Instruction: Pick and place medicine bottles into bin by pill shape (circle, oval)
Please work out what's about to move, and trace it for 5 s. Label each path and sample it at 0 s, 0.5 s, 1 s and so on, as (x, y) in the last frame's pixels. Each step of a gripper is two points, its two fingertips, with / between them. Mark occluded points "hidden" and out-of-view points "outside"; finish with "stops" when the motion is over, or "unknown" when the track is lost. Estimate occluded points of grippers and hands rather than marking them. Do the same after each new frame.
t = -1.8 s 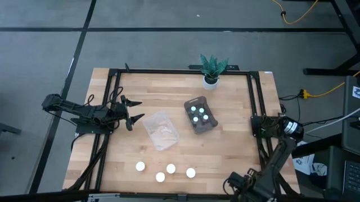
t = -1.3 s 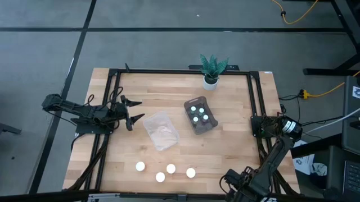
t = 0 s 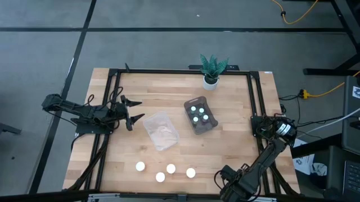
robot's right gripper: (233, 186)/(238, 179) (232, 182)/(235, 178) (225, 152)/(228, 149) (216, 122)/(219, 119) (207, 124)/(210, 121) (204, 126)/(207, 123) (202, 127)/(205, 124) stops

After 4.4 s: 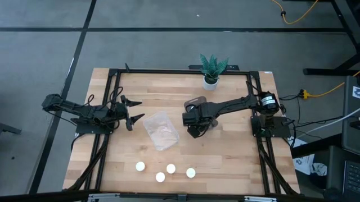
robot's left gripper: (142, 103)/(145, 114) (142, 103)/(145, 114) (142, 103)/(145, 114) (142, 103)/(145, 114) (142, 103)/(145, 113) (142, 103)/(145, 113) (142, 103)/(145, 113) (142, 103)/(145, 113) (142, 102)/(144, 113) (146, 119)/(144, 131) (134, 145)/(132, 157)
robot's right gripper: (202, 127)/(205, 124) (201, 127)/(204, 125) (200, 128)/(205, 124) (200, 128)/(204, 123) (210, 144)/(212, 137) (225, 131)/(228, 124) (222, 127)/(223, 122) (224, 119)/(224, 115) stops

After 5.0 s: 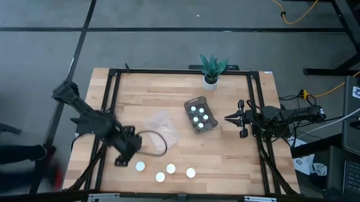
orange pill bottle with white cap: (141, 166) hidden hidden hidden hidden hidden hidden hidden hidden (159, 122) hidden
robot's left gripper: (134, 145)/(132, 157) (136, 157)/(135, 169) (145, 162)/(145, 174) (144, 164)/(143, 174) (139, 164)/(141, 171) (152, 128)/(155, 134) (159, 118)/(162, 123) (158, 118)/(161, 123) (159, 117)/(162, 124) (162, 114)/(166, 123) (150, 144)/(153, 155)

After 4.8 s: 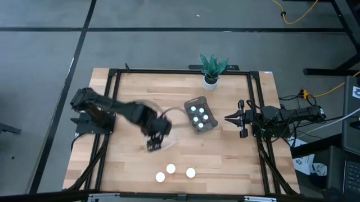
orange pill bottle with white cap: (160, 177) (160, 177) (160, 177) (160, 177) hidden hidden hidden hidden hidden hidden (167, 134)
robot's left gripper: (154, 132)/(156, 142) (146, 162)/(148, 172) (155, 172)/(156, 182) (162, 172)/(163, 183) (163, 173)/(163, 181) (158, 154)/(160, 162) (165, 131)/(166, 138) (166, 131)/(167, 137) (168, 129)/(169, 138) (168, 125)/(170, 134) (160, 150)/(161, 161)

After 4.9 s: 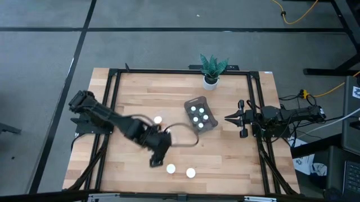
orange pill bottle with white cap: (171, 168) (171, 168) hidden hidden hidden hidden hidden hidden hidden hidden (154, 127)
robot's left gripper: (164, 144)/(165, 155) (159, 166)/(159, 177) (168, 163)/(169, 173) (173, 163)/(174, 174) (174, 165)/(174, 172) (160, 147)/(161, 155) (154, 129)/(156, 136) (155, 123)/(157, 129) (154, 122)/(156, 129) (155, 121)/(159, 130) (170, 127)/(171, 137)

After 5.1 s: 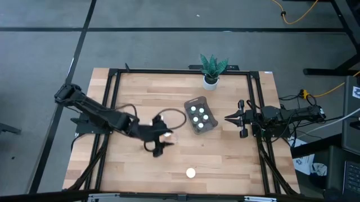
orange pill bottle with white cap: (191, 173) (191, 173) (191, 173) (191, 173) (192, 173) (192, 173) (185, 164) (170, 148) (157, 135) stops
robot's left gripper: (173, 132)/(174, 143) (183, 156)/(182, 168) (184, 161)/(183, 172) (187, 163)/(186, 174) (193, 167)/(191, 178) (195, 167)/(193, 178) (190, 163)/(189, 171) (166, 141)/(166, 149) (159, 132)/(161, 138) (159, 131)/(160, 138) (161, 131)/(162, 141)

